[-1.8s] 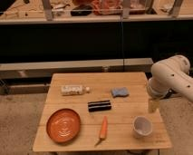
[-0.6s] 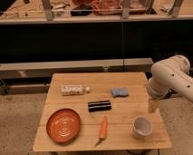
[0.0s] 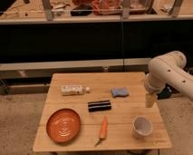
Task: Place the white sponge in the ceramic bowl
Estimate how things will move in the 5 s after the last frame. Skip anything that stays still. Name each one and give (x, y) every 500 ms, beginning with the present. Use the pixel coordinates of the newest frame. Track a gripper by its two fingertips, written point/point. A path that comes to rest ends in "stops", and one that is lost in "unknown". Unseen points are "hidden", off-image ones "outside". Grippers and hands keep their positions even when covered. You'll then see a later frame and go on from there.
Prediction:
robot's right gripper: (147, 108)/(141, 86) (144, 102)/(138, 82) (140, 99)/(134, 79) (138, 99)/(131, 79) (137, 99)/(128, 80) (136, 99)/(126, 81) (135, 99)/(124, 82) (133, 99)/(121, 83) (132, 99)/(120, 83) (130, 99)/(118, 84) (128, 99)/(116, 86)

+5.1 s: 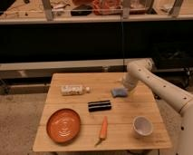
pale blue-grey sponge: (120, 92) (120, 92) (120, 92) (120, 92) (121, 94) (121, 94) (121, 94) (121, 95) (121, 95) (122, 96) (123, 97)
robot's right gripper: (128, 100)/(115, 86) (127, 102)/(115, 89) (128, 104)/(116, 91) (127, 104)/(117, 93) (124, 101)/(120, 97) (123, 100)/(122, 99) (123, 99)/(122, 98) (123, 99)/(122, 98) (124, 99)/(123, 98) (125, 100)/(123, 98) (126, 100)/(124, 99)

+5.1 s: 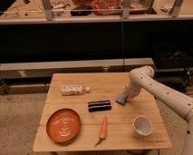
pale blue-grey sponge: (123, 98) (123, 99) (123, 100) (123, 101) (124, 102) (124, 103) (124, 103) (124, 103) (121, 105) (120, 105) (119, 105)
robot's right gripper: (126, 101)/(124, 99) (127, 102)/(124, 99) (129, 105)/(122, 99) (130, 106)/(120, 99) (132, 109)/(118, 98) (132, 110)/(120, 100) (132, 111)/(118, 101) (129, 110)/(121, 104) (125, 107)/(124, 106) (126, 109)/(122, 105) (126, 109)/(120, 105)

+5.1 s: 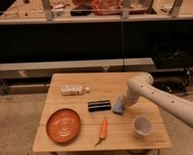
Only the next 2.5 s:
pale blue-grey sponge: (119, 106) (118, 106) (118, 108) (118, 109) stops
robot's right gripper: (126, 109)/(119, 105) (128, 112)/(115, 104) (125, 111)/(115, 106) (128, 113)/(111, 105) (129, 115)/(111, 106) (129, 115)/(111, 107)

